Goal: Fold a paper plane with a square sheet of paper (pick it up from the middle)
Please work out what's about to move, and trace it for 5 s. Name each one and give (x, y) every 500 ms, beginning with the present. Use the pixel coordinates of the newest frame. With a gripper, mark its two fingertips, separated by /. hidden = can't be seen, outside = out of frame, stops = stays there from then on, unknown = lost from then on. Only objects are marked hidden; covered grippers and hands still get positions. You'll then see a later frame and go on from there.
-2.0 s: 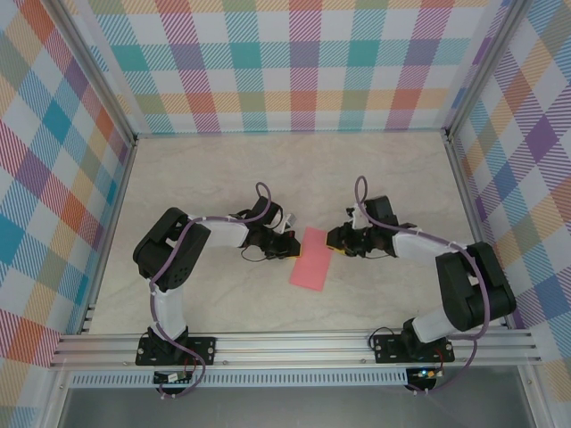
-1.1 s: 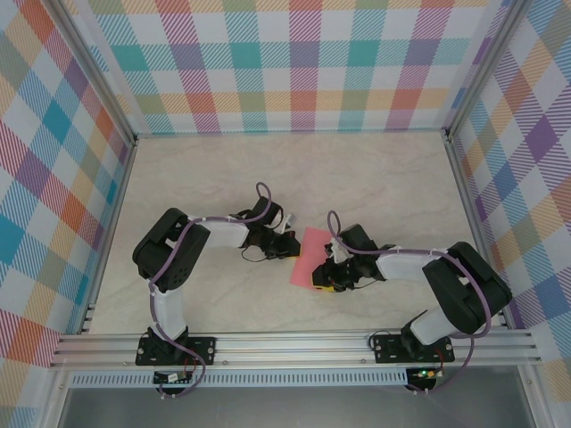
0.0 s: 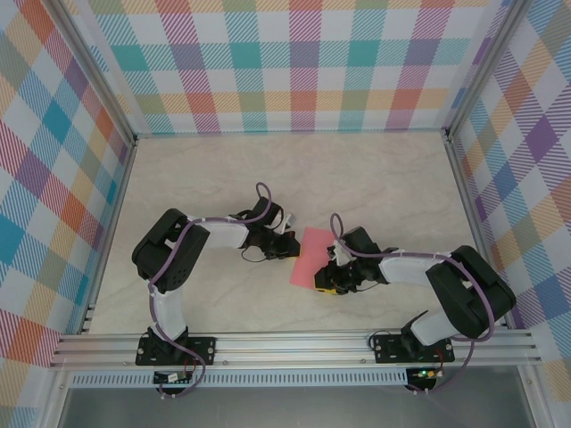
robot's left gripper: (300, 256)/(300, 256) (293, 257)/(293, 257) (279, 257)/(288, 255) (283, 258)/(292, 255) (285, 259)/(293, 255) (286, 259)/(295, 255) (289, 259)/(298, 256) (293, 258)/(300, 255) (296, 256)/(303, 253) (300, 256)/(300, 256) (295, 252)/(295, 252)
robot's right gripper: (313, 288)/(319, 290) (318, 270)/(328, 273) (317, 255)/(328, 259) (316, 256)/(325, 259) (315, 251)/(324, 254) (315, 255)/(323, 258) (315, 256)/(324, 259) (315, 256)/(324, 259) (315, 256)/(324, 258) (317, 249)/(332, 254) (324, 256)/(345, 262)

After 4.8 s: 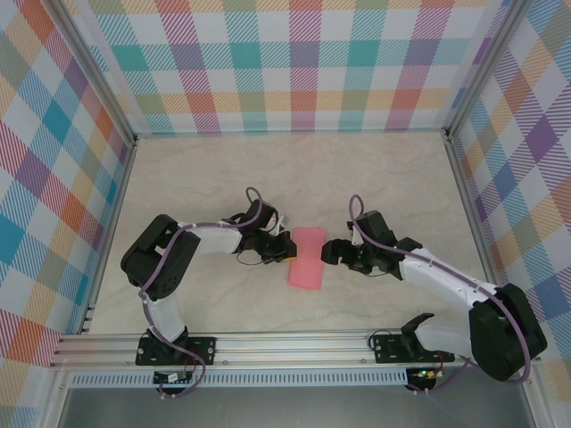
pink folded paper: (307, 258) (298, 256) (289, 254) stops
robot's left gripper: (298, 256)/(298, 256) (293, 247)/(293, 247) (284, 230)/(284, 230) (288, 247)/(288, 247) (287, 247)/(287, 247) (287, 247)/(287, 247) (285, 247)/(285, 247) (285, 247)/(286, 247) (284, 247)/(286, 246) (279, 243)/(284, 242) (266, 242)/(279, 239)
robot's right gripper: (323, 256)/(343, 262) (328, 251)/(351, 257) (331, 250)/(354, 256) (317, 263)/(335, 263) (288, 285)/(305, 272) (268, 282)/(284, 267) (279, 277)/(287, 270) (282, 274)/(285, 272) (283, 273)/(283, 273) stops

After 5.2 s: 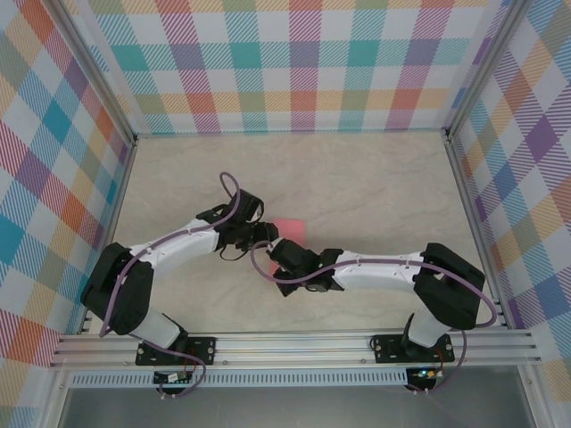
robot's left gripper: (262, 242)/(276, 239) (254, 244)/(271, 240) (246, 247)/(264, 242) (242, 251)/(260, 245) (249, 253)/(266, 247) (253, 254)/(269, 249) stops
robot's right gripper: (281, 275)/(281, 275) (283, 272)/(283, 272) (285, 272)/(285, 272) (287, 269)/(287, 269) (286, 271)/(286, 271) (285, 267)/(285, 267) (286, 269)/(286, 269) (286, 268)/(287, 268) (288, 266)/(288, 266) (289, 267)/(290, 267) (290, 272)/(290, 272)

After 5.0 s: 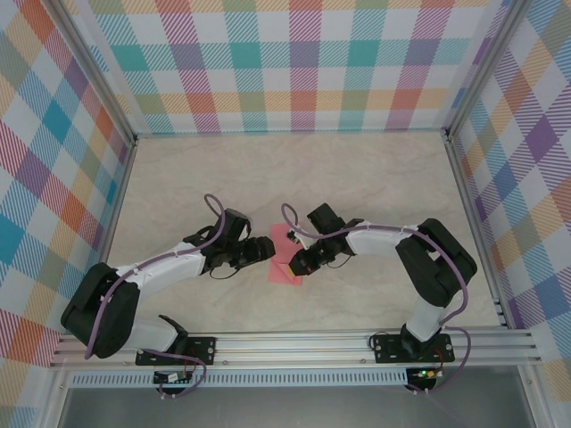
robot's right gripper: (290, 272)/(290, 272) (291, 275)/(291, 275) (293, 271)/(294, 270) (290, 265)/(291, 264) (292, 265)/(293, 264) (293, 264)/(294, 263) (295, 263)/(296, 263) stops

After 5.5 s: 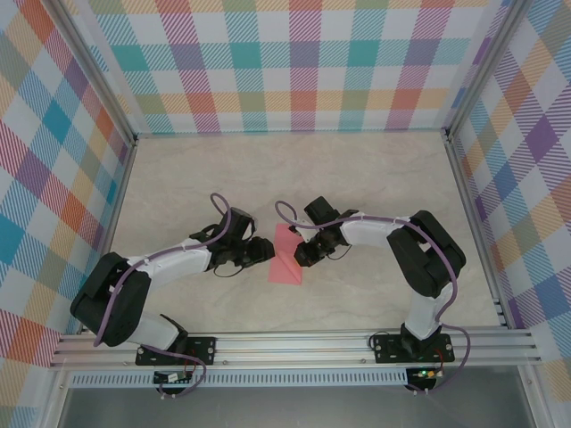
robot's left gripper: (264, 257)/(273, 254) (277, 249)/(279, 248) (283, 249)/(285, 247) (284, 249)/(287, 247) (284, 250)/(287, 248) (284, 250)/(287, 248) (284, 253)/(288, 251) stops
robot's right gripper: (298, 262)/(299, 261) (298, 261)/(299, 261) (298, 261)/(299, 261) (298, 262)/(299, 261) (298, 262)/(299, 261) (298, 261)/(299, 261) (298, 262)/(299, 261) (298, 263)/(300, 261) (294, 254)/(300, 252) (288, 265)/(291, 265) (287, 270)/(290, 270)

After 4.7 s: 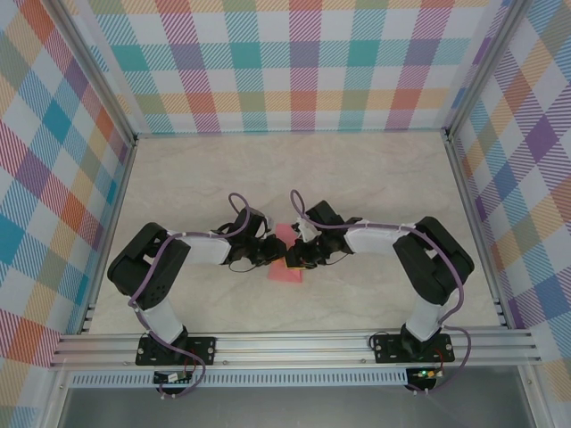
robot's right gripper: (285, 266)/(288, 267) (290, 273)/(294, 274) (295, 275)/(299, 276) (289, 274)/(293, 274) (294, 279)/(298, 279) (294, 281)/(299, 282) (300, 288)/(305, 288) (291, 277)/(293, 277) (294, 283)/(296, 283) stops

